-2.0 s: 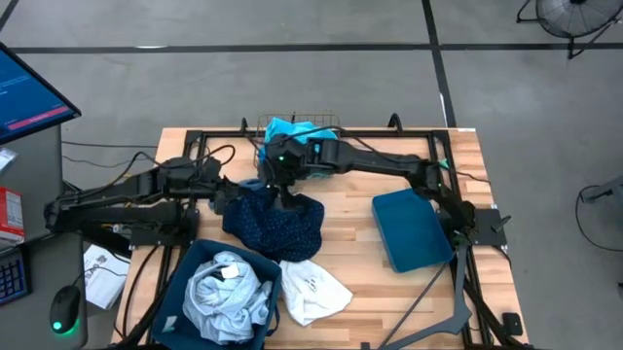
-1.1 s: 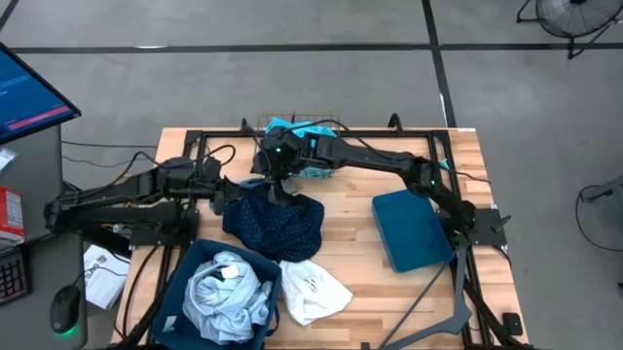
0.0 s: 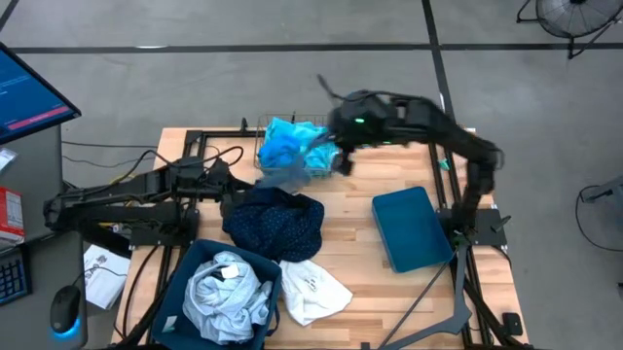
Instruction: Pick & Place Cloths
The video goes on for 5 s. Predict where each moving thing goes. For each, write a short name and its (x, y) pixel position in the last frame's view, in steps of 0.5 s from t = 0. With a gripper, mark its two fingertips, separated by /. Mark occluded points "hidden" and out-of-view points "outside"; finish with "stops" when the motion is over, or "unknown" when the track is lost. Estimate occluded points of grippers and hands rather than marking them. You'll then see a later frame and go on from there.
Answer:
blue-gray sock: (290, 172) (358, 169) (395, 171) (405, 192) (411, 217) (416, 234) (413, 229) (410, 224) (409, 225) stops
robot's right gripper: (325, 136)/(325, 136) (386, 134)/(386, 134) (417, 157)/(417, 157) (431, 195)/(431, 195) (454, 243)/(454, 243) (460, 278)/(460, 278) (463, 268)/(463, 268) (428, 210)/(428, 210) (418, 201)/(418, 201) (411, 233)/(411, 233) (412, 246)/(417, 239)

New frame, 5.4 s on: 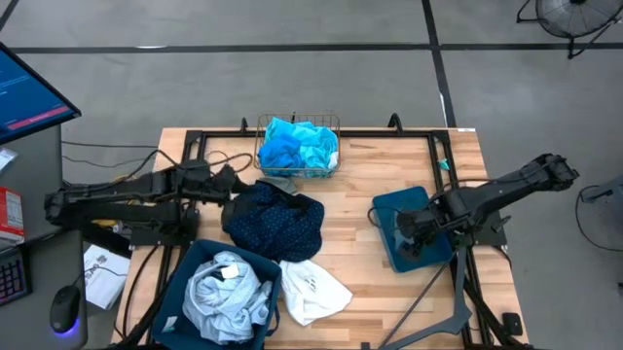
navy polka-dot garment: (275, 223) (275, 223) (275, 223) (282, 208) (276, 191) (258, 192) (252, 197) (222, 250) (200, 289) (224, 289) (226, 292)
robot's left gripper: (258, 193)/(259, 208) (277, 210)/(277, 226) (275, 217)/(276, 222) (282, 190)/(282, 190) (260, 154)/(260, 154) (251, 145)/(251, 145) (250, 143)/(250, 143) (180, 232)/(180, 232) (191, 276)/(190, 276) (231, 244)/(231, 244) (214, 283)/(214, 283)
robot's right gripper: (403, 257)/(414, 243) (390, 241)/(401, 227) (385, 238)/(396, 225) (357, 210)/(364, 197) (348, 174)/(353, 157) (316, 171)/(323, 147) (264, 196)/(267, 165) (268, 201)/(267, 169) (272, 212)/(269, 179) (274, 206)/(273, 176) (275, 208)/(275, 178)

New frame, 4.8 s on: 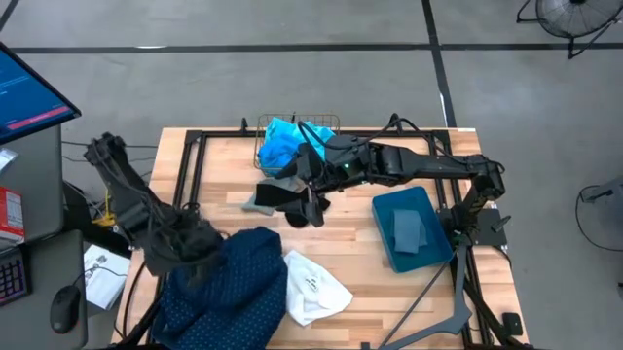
robot's left gripper: (225, 264)/(225, 264) (218, 302)/(218, 302) (221, 293)/(221, 293) (223, 291)/(223, 291) (214, 296)/(214, 296) (212, 299)/(207, 305) (186, 318)/(179, 320) (186, 314)/(183, 316) (178, 300)/(175, 301) (180, 294)/(178, 296) (184, 259)/(183, 259)
robot's right gripper: (275, 208)/(275, 178) (274, 214)/(274, 185) (270, 228)/(269, 201) (265, 231)/(262, 203) (252, 235)/(252, 212) (252, 240)/(250, 215) (253, 239)/(251, 214) (255, 241)/(254, 216) (255, 240)/(254, 216) (255, 241)/(254, 216) (249, 229)/(252, 204)

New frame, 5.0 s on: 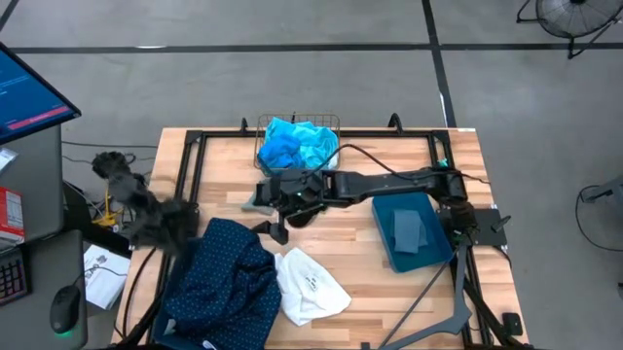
robot's left gripper: (184, 259)/(183, 259) (204, 159)/(204, 160) (232, 155)/(237, 159) (249, 181)/(250, 184) (240, 196)/(243, 203) (240, 214)/(243, 235) (236, 233)/(238, 250) (238, 238)/(238, 238) (221, 258)/(221, 258) (215, 290)/(215, 290) (217, 294)/(217, 295)
robot's right gripper: (249, 229)/(252, 204) (271, 246)/(264, 224) (324, 247)/(313, 216) (336, 254)/(328, 220) (344, 264)/(335, 230) (345, 266)/(336, 232) (345, 266)/(337, 232) (345, 265)/(336, 232) (343, 262)/(335, 229) (339, 263)/(335, 232) (337, 262)/(335, 232)

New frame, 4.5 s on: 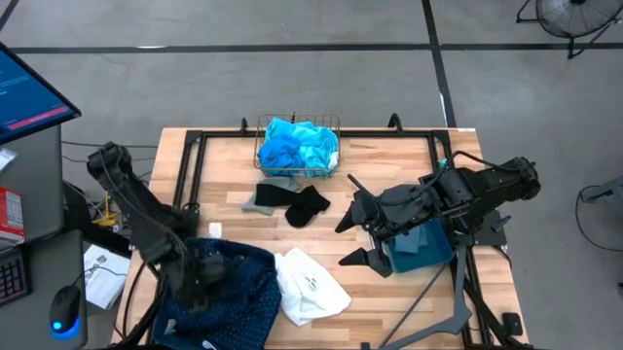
robot's left gripper: (215, 290)/(215, 290) (217, 294)/(217, 295) (213, 294)/(213, 298) (213, 294)/(205, 301) (256, 275)/(251, 288) (264, 276)/(261, 290) (247, 280)/(247, 280) (257, 272)/(254, 279) (268, 272)/(263, 294) (271, 279)/(269, 288) (242, 283)/(242, 283)
robot's right gripper: (339, 263)/(335, 232) (337, 262)/(335, 232) (338, 263)/(334, 232) (337, 263)/(332, 231) (335, 262)/(331, 231) (325, 265)/(325, 235) (320, 269)/(318, 239) stops

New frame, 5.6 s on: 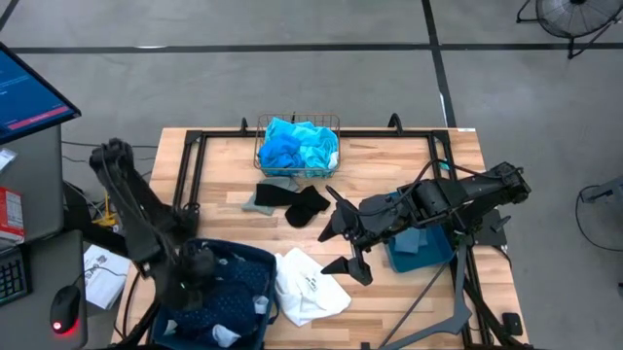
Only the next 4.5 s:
robot's left gripper: (208, 286)/(208, 286) (217, 288)/(217, 288) (215, 287)/(216, 294) (211, 288)/(211, 298) (213, 283)/(213, 283) (210, 231)/(210, 231) (225, 275)/(225, 275) (230, 292)/(230, 292) (233, 290)/(233, 291) (225, 285)/(226, 296)

